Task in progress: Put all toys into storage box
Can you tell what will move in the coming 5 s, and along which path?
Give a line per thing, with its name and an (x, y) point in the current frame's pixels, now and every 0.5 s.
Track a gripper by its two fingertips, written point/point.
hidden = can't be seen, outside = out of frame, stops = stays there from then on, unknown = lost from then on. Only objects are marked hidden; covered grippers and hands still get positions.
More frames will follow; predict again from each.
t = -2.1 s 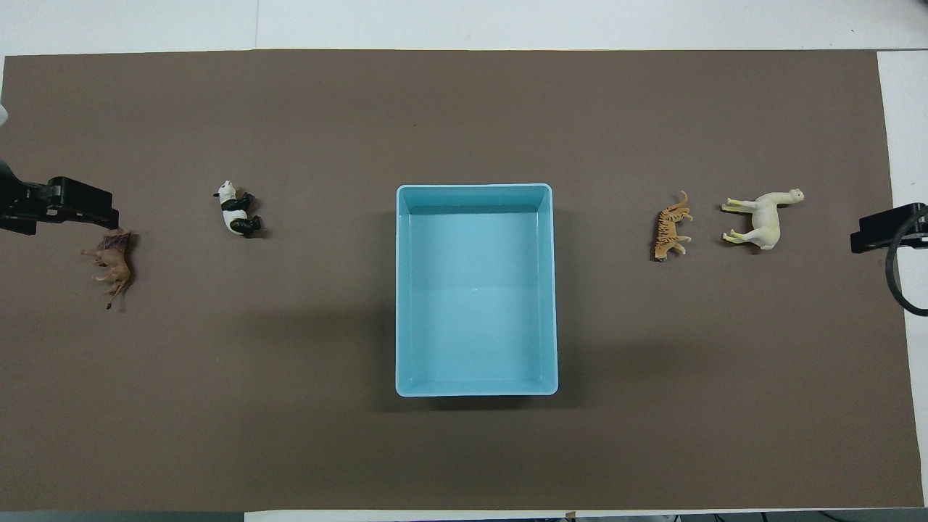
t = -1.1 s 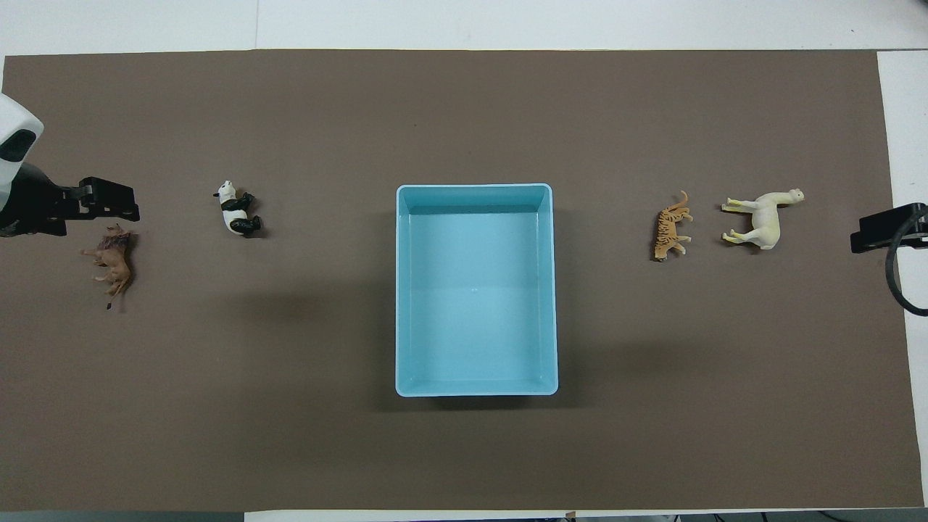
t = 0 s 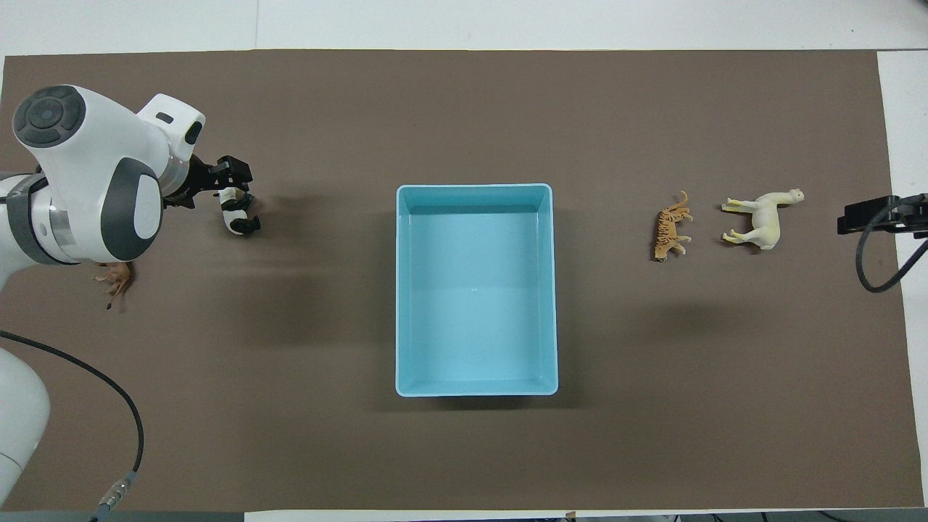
black and white toy panda: (236, 212) (236, 212) (236, 212) (257, 204) (290, 192) (409, 233) (455, 279) (477, 313) (478, 315) hidden hidden
cream toy llama: (763, 219) (763, 219) (763, 219) (763, 219) (763, 219) (768, 205) (741, 186) (640, 190) (518, 217) (458, 236) (459, 240)
robot's left gripper: (242, 184)/(192, 200) (267, 205)/(218, 219) (264, 210)/(218, 223) (253, 212)/(226, 220) (303, 179)/(275, 197) (442, 231)/(414, 248) (454, 236)/(405, 265) (365, 223)/(311, 251) (179, 221)/(119, 233) (102, 231)/(44, 241) (79, 251)/(21, 263)
robot's right gripper: (919, 230)/(846, 226) (859, 209)/(800, 204) (825, 212)/(772, 207) (798, 216)/(748, 212) (772, 219)/(750, 216) (796, 200)/(772, 198) (758, 186)/(732, 180) (664, 182)/(639, 171) (513, 229)/(489, 215) (473, 234)/(450, 221) (486, 236)/(450, 215)

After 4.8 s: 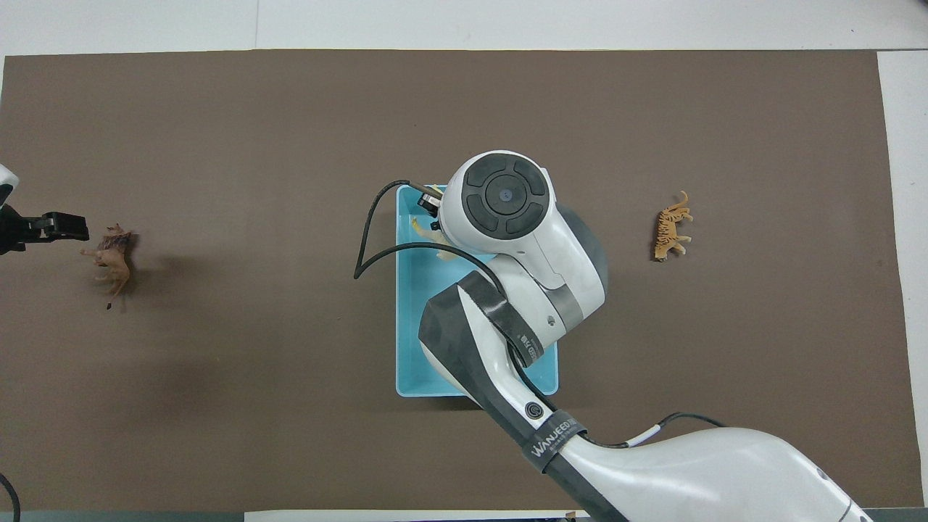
brown toy lion: (115, 262) (115, 262) (115, 262) (114, 262) (113, 261) (108, 244) (233, 201) (372, 233) (449, 267) (460, 281) (460, 281)
orange striped toy tiger: (671, 229) (671, 229) (671, 229) (671, 229) (671, 229) (671, 229) (671, 229) (676, 219) (650, 195) (569, 198) (488, 228)
robot's left gripper: (72, 242)/(13, 253) (96, 252)/(40, 262) (124, 262)/(70, 269) (137, 272)/(84, 279) (126, 274)/(104, 277) (121, 254)/(102, 258) (262, 200)/(243, 212) (432, 225)/(415, 240) (448, 232)/(407, 266) (359, 216)/(310, 259) (160, 229)/(95, 256)
robot's right gripper: (479, 232)/(453, 217) (535, 217)/(482, 193) (707, 171)/(646, 163) (725, 209)/(668, 206) (727, 216)/(673, 212) (706, 215)/(655, 210) (687, 226)/(640, 222) (676, 223)/(658, 221) (670, 185)/(650, 180) (592, 184)/(572, 176) (488, 228)/(468, 219)

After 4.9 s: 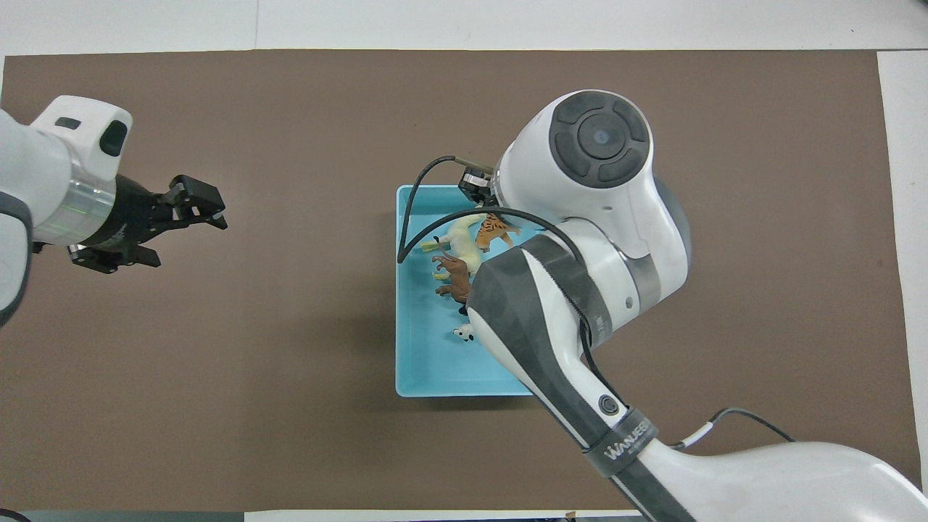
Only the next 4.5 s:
orange striped toy tiger: (496, 223) (459, 247) (486, 229) hidden (512, 226) stops
robot's left gripper: (191, 224)/(127, 255) (111, 251)/(37, 264) (90, 247)/(12, 257) (105, 249)/(28, 254) (103, 249)/(26, 255) (110, 250)/(34, 254) (122, 244)/(47, 248) stops
robot's right gripper: (499, 220)/(479, 212) (474, 228)/(456, 220) (502, 215)/(482, 206) (555, 203)/(498, 181) (729, 150)/(659, 137) (907, 171)/(824, 157) (908, 211)/(826, 200) (905, 219)/(824, 208) stops

